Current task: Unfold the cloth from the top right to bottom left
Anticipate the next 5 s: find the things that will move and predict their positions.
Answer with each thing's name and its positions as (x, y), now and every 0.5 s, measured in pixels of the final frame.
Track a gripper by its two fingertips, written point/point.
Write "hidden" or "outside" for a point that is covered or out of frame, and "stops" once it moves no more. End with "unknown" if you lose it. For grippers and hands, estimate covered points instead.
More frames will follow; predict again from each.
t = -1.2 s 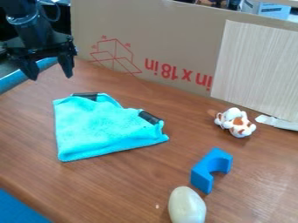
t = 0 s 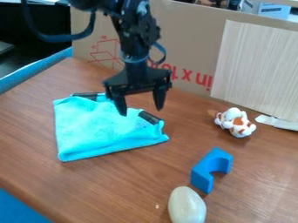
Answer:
turquoise cloth: (101, 128) (101, 128) (101, 128) (102, 127) (102, 127) (102, 126) (100, 126) (93, 127) (80, 124) (70, 123) (59, 122)
black robot gripper: (124, 115)/(159, 110) (138, 112)/(172, 105) (138, 116)/(172, 111) (137, 116)/(162, 112) (136, 116)/(153, 114) (129, 110)/(139, 109) (92, 98)/(103, 99) (45, 111)/(55, 111) (18, 113)/(27, 113) outside outside

